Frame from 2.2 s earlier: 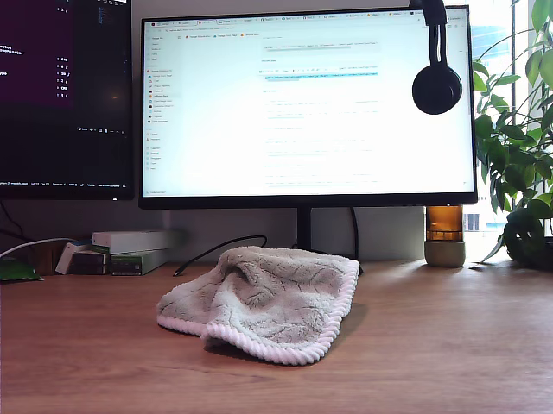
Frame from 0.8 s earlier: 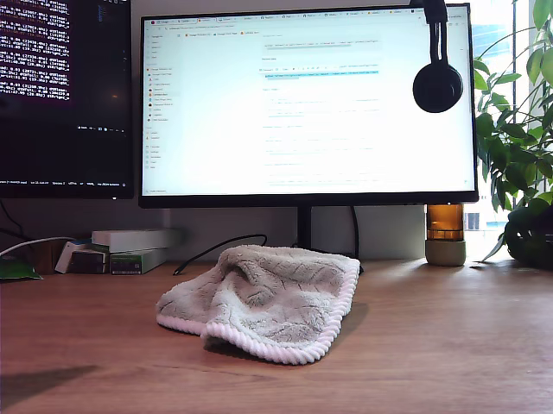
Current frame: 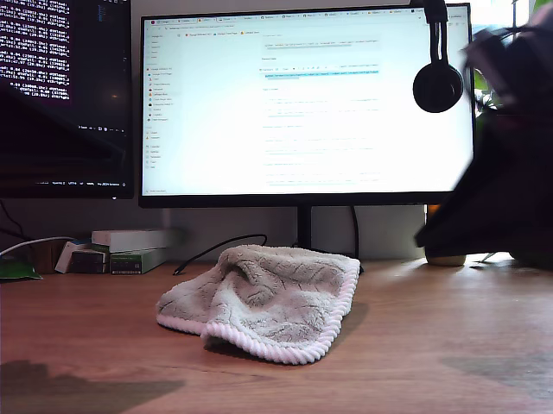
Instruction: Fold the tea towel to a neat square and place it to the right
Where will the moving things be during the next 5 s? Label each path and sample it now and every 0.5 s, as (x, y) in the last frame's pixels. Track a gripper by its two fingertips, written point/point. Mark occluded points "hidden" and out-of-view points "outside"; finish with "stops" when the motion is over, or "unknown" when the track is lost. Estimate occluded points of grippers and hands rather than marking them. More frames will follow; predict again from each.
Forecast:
grey tea towel with pink trim: (265, 302) (265, 302) (262, 303) (259, 302) (257, 296) (257, 283) (260, 248) (264, 244) (271, 263) (275, 264) (278, 265)
left gripper: (124, 153)/(118, 162) (123, 153)/(117, 162) (121, 155)/(115, 164) (120, 156)/(114, 166) (119, 158)/(112, 168) (118, 160)/(111, 169) (121, 160)/(114, 172) (134, 154)/(125, 167) (176, 174)/(170, 184) (223, 205)/(231, 214) (260, 236)/(285, 235)
right gripper: (416, 239)/(426, 253) (321, 272)/(357, 303) (299, 294)/(331, 327) (280, 305)/(307, 338) (271, 273)/(289, 292) (264, 235)/(275, 243) (265, 171)/(273, 180) (263, 122)/(267, 132) (270, 127)/(271, 139) (278, 125)/(280, 135) (284, 124)/(286, 133)

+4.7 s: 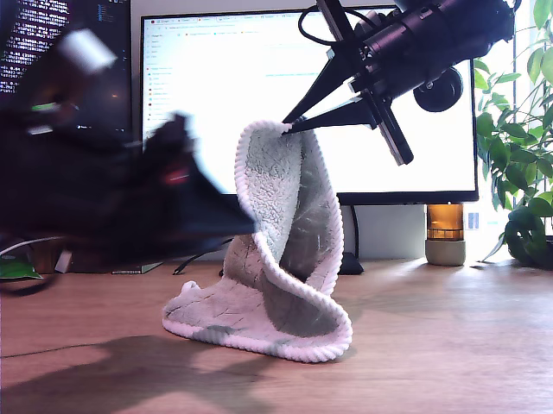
grey tea towel with pink trim: (276, 264) (279, 265) (281, 266) (282, 265) (284, 250) (274, 215) (268, 170) (257, 146) (301, 158) (326, 165) (322, 170)
left gripper: (242, 217)/(257, 226) (272, 248)/(304, 242) (297, 278)/(341, 262) (319, 288)/(336, 286) (298, 236)/(302, 238) (204, 182)/(208, 185) (197, 69)/(200, 72) (191, 30)/(192, 33) (214, 73)/(208, 77) (235, 106)/(219, 118) (236, 159)/(219, 171)
right gripper: (282, 123)/(283, 133) (286, 124)/(288, 134) (290, 125)/(292, 135) (293, 124)/(295, 135) (315, 121)/(317, 131) (322, 106)/(325, 115) (322, 54)/(328, 62) (321, 32)/(327, 41) (313, 17)/(322, 23) (308, 12)/(319, 18) (307, 14)/(320, 20)

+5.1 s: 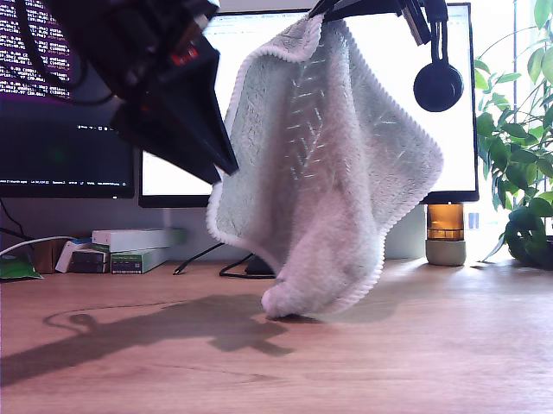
grey tea towel with pink trim: (320, 171) (314, 172) (314, 172) (314, 172) (314, 172) (314, 173) (312, 178) (278, 160) (251, 152) (246, 165) (240, 178)
left gripper: (236, 171)/(219, 182) (228, 172)/(208, 179) (195, 169)/(179, 172) (213, 202)/(225, 205) (222, 212)/(234, 215) (228, 202)/(238, 207) (217, 239)/(216, 244) (160, 141)/(156, 145) (122, 60)/(118, 63) (99, 53)/(95, 56) (75, 45)/(71, 49)
right gripper: (308, 15)/(320, 21) (308, 15)/(320, 21) (308, 16)/(321, 22) (308, 16)/(321, 22) (308, 16)/(321, 22) (308, 17)/(320, 23) (308, 17)/(320, 23) (314, 22)/(325, 27) (325, 32)/(336, 36) (334, 39)/(346, 43) (343, 47)/(356, 50)

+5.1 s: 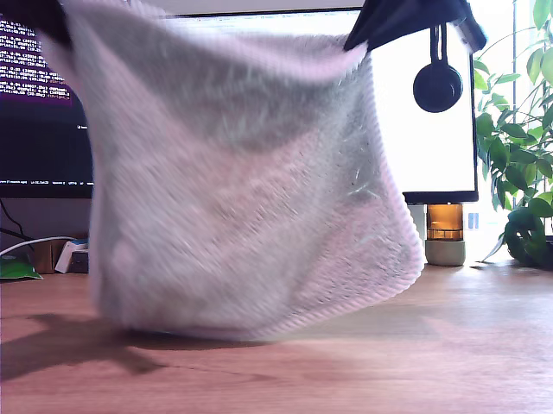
grey tea towel with pink trim: (239, 181) (245, 209) (250, 237) (256, 266) (254, 307) (253, 334) (259, 351) (273, 358) (281, 360) stops
left gripper: (71, 44)/(67, 47) (82, 101)/(78, 105) (94, 158)/(89, 162) (105, 215)/(100, 219) (81, 293)/(74, 299) (66, 327)/(55, 335) (61, 338)/(44, 349) (69, 307)/(40, 328) (129, 262)/(105, 279) (172, 266)/(161, 274) (176, 292)/(167, 299)
right gripper: (345, 48)/(358, 52) (359, 99)/(370, 101) (372, 149)/(382, 150) (386, 199)/(394, 199) (420, 250)/(432, 248) (447, 273)/(472, 283) (480, 289)/(522, 310) (475, 291)/(518, 314) (407, 274)/(435, 289) (367, 276)/(381, 282) (362, 295)/(374, 300)

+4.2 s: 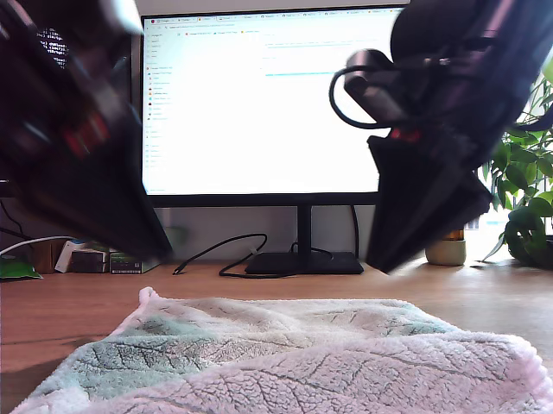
grey tea towel with pink trim: (281, 360) (280, 359) (280, 359) (278, 358) (272, 357) (266, 355) (261, 354) stops
left gripper: (170, 250)/(157, 259) (174, 276)/(163, 284) (178, 302)/(170, 309) (179, 319)/(173, 324) (170, 296)/(164, 301) (160, 273)/(155, 279) (151, 241)/(145, 248) (138, 156)/(132, 163) (109, 168)/(102, 175) (124, 178)/(116, 187) (138, 187)/(130, 199)
right gripper: (370, 264)/(385, 272) (365, 283)/(378, 289) (361, 303)/(371, 307) (356, 314)/(364, 317) (351, 294)/(359, 296) (347, 273)/(354, 276) (344, 231)/(351, 235) (365, 145)/(372, 148) (402, 176)/(409, 183) (404, 203)/(412, 215) (407, 229)/(415, 248)

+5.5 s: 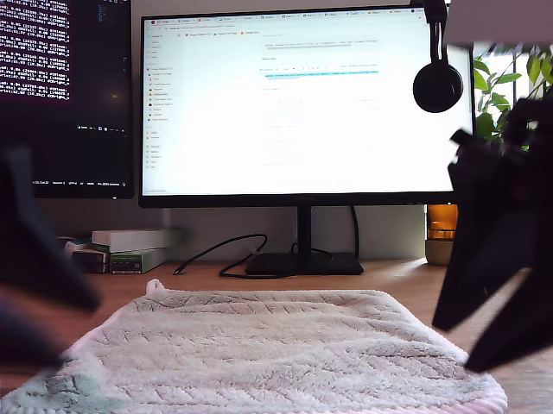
grey tea towel with pink trim: (261, 354) (261, 354) (261, 354) (261, 354) (265, 352) (279, 344) (291, 334) (296, 319) (296, 319) (294, 318) (289, 314)
left gripper: (97, 304)/(62, 362) (38, 355)/(0, 405) (63, 369)/(23, 408) (79, 385)/(44, 410) (75, 387)/(64, 396) (125, 307)/(115, 316) (170, 233)/(162, 243) (190, 196)/(183, 206) (190, 196)/(183, 206) (187, 195)/(180, 206) (173, 197)/(166, 207)
right gripper: (437, 327)/(468, 368) (414, 318)/(441, 360) (412, 317)/(439, 358) (409, 318)/(437, 360) (394, 315)/(426, 365) (353, 284)/(372, 327) (308, 253)/(316, 286) (259, 244)/(264, 256) (256, 304)/(250, 317) (297, 339)/(289, 371) (361, 339)/(347, 404)

